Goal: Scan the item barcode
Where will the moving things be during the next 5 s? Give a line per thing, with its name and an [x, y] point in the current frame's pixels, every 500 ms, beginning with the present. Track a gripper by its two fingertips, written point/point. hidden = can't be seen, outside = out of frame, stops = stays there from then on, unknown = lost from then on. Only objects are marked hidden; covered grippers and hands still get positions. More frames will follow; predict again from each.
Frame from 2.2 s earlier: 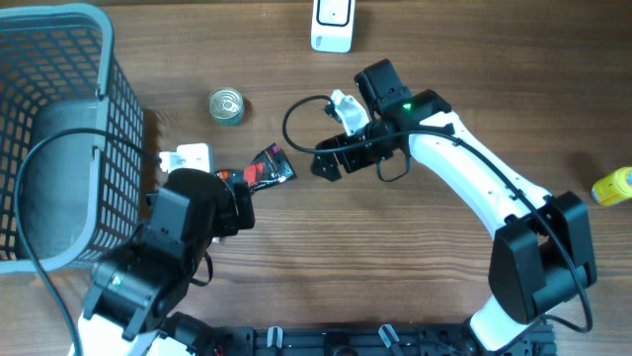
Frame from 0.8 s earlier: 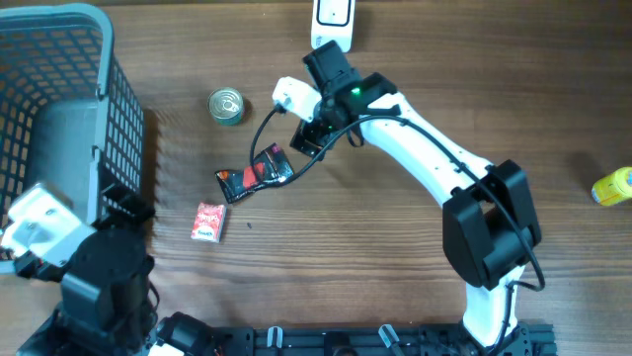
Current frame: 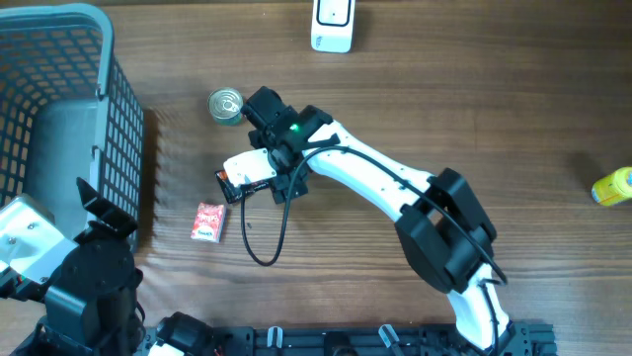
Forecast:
black and red packet: [255, 174] [255, 174] [254, 176] [254, 180] [271, 170] [281, 159] [303, 138] [275, 144] [288, 118] [291, 93] [292, 77]
robot's left gripper: [13, 236]/[80, 184] [13, 242]/[82, 192] [14, 242]/[83, 193] [14, 241]/[84, 193] [14, 241]/[84, 193] [14, 241]/[84, 193] [14, 241]/[84, 193] [14, 242]/[84, 193] [17, 241]/[87, 193] [22, 240]/[92, 194] [23, 239]/[93, 194]
robot's right gripper: [279, 193]/[261, 150] [266, 196]/[244, 156] [262, 200]/[242, 165] [254, 204]/[242, 177] [270, 183]/[265, 164] [274, 167]/[274, 154] [293, 143]/[299, 134] [272, 147]/[277, 144] [288, 114]/[288, 118] [277, 78]/[277, 84] [281, 66]/[282, 75]

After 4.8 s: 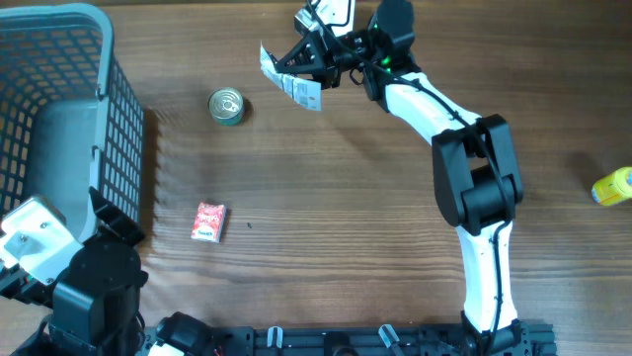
black and red packet: [289, 79] [297, 74] [305, 67] [308, 60] [315, 57] [327, 59] [339, 61] [329, 38] [323, 16] [331, 9] [336, 5]
robot's left gripper: [23, 240]/[93, 194] [26, 239]/[96, 194] [27, 241]/[97, 196] [27, 241]/[97, 196] [31, 239]/[101, 196] [32, 239]/[102, 196] [32, 239]/[102, 196] [36, 238]/[106, 196] [44, 235]/[113, 196] [45, 234]/[114, 195] [53, 229]/[122, 192]
robot's right gripper: [278, 71]/[279, 80] [284, 63]/[286, 74] [299, 55]/[299, 64] [308, 56]/[306, 56] [306, 59]/[304, 56] [311, 55]/[317, 60] [331, 53]/[342, 52] [307, 29]/[320, 23] outside outside outside

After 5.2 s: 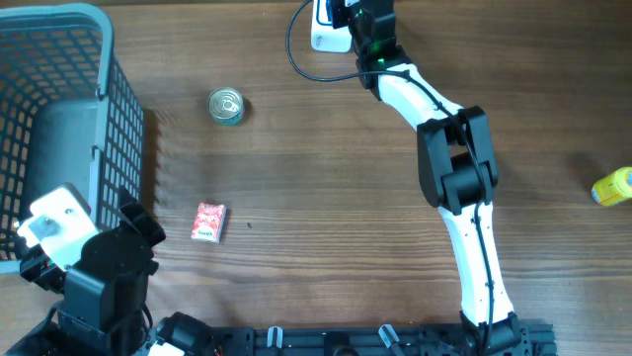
black and red packet: [338, 4] [338, 4] [338, 4] hidden hidden [579, 85] [564, 126] [590, 148] [592, 147] [591, 142] [591, 141]
robot's left gripper: [54, 229]/[123, 192] [54, 229]/[123, 192] [54, 229]/[123, 192] [53, 229]/[123, 192] [57, 225]/[126, 188] [123, 175]/[187, 151] [181, 146]/[242, 131] [206, 142]/[267, 133] stops
robot's right gripper: outside outside outside outside [508, 11]/[526, 14] [611, 53]/[627, 62] [564, 110]/[577, 118] [605, 139]/[617, 149] [600, 129]/[612, 140] [589, 128]/[613, 147] [576, 99]/[611, 129]

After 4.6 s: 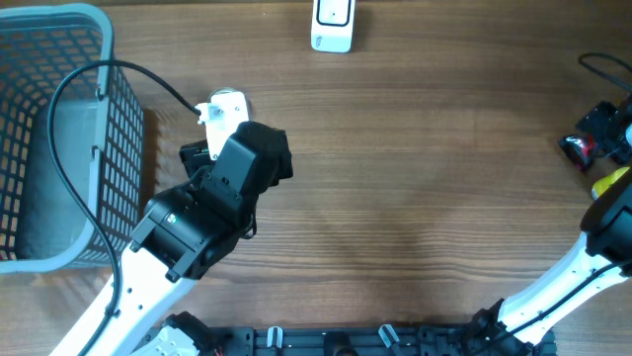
robot's left gripper: [210, 142]/[271, 133] [210, 141]/[270, 132] [123, 142]/[189, 112] [52, 215]/[120, 178] [77, 197]/[146, 165] [194, 104]/[250, 94] [173, 118]/[220, 105] [199, 126]/[239, 107] [214, 118]/[251, 97] [211, 118]/[248, 98] [211, 117]/[240, 102]
robot's right gripper: [589, 125]/[615, 147] [579, 87]/[615, 116] [455, 52]/[498, 60] [317, 88]/[356, 79] [308, 85]/[350, 74] [438, 82]/[482, 91] [423, 82]/[468, 88] stops

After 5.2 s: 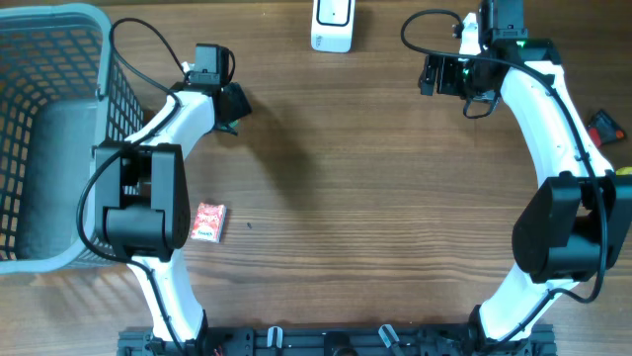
small green tin can: [224, 109] [269, 126] [313, 143] [334, 155] [338, 154] hidden hidden hidden hidden hidden hidden
robot's left gripper: [213, 118]/[241, 105] [234, 122]/[263, 113] [284, 136]/[314, 134] [323, 153]/[351, 157] [323, 145]/[353, 149] [320, 146]/[350, 144] [311, 155]/[334, 136] [309, 171]/[318, 144] [318, 174]/[328, 131] [315, 175]/[334, 136] [295, 170]/[335, 147]

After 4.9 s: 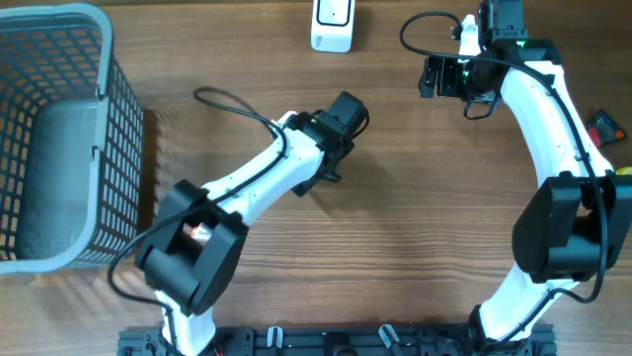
small green tin can: hidden [314, 165] [314, 165] [314, 165] [314, 165] [315, 165] [317, 161] [319, 153] [321, 146] [323, 152] [324, 156]
robot's left gripper: [297, 177]/[332, 147] [302, 154]/[342, 177] [285, 129]/[318, 156] [289, 147]/[319, 174] [307, 151]/[334, 180] [304, 156]/[326, 180] [302, 156]/[321, 176] [294, 157]/[321, 166] [308, 152]/[331, 134] [315, 167]/[340, 138] [310, 167]/[341, 136]

